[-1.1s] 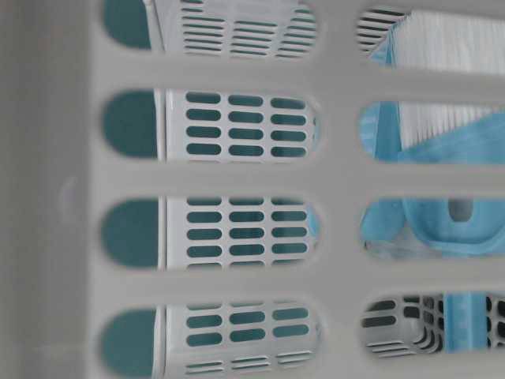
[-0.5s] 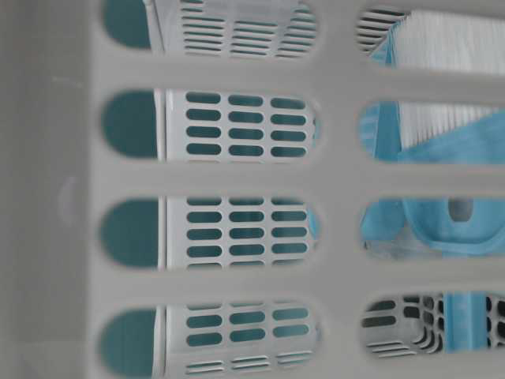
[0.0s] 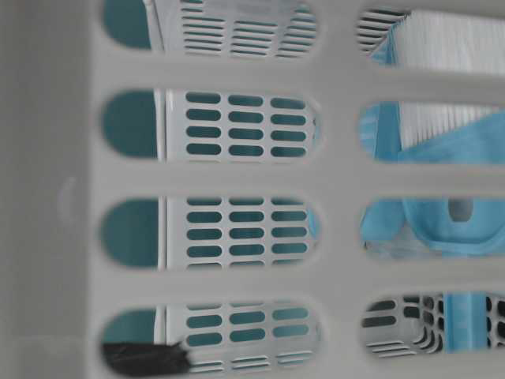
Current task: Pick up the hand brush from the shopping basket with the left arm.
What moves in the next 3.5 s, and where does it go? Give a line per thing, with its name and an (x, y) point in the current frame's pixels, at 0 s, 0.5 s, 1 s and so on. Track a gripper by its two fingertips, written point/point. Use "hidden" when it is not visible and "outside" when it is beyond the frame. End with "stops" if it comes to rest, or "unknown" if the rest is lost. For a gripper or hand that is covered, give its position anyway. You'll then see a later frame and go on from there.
black gripper: (188, 358)/(186, 373) (240, 338)/(236, 364) (420, 343)/(416, 355) (450, 330)/(447, 346) (479, 315)/(475, 337) (502, 304)/(499, 329) outside outside

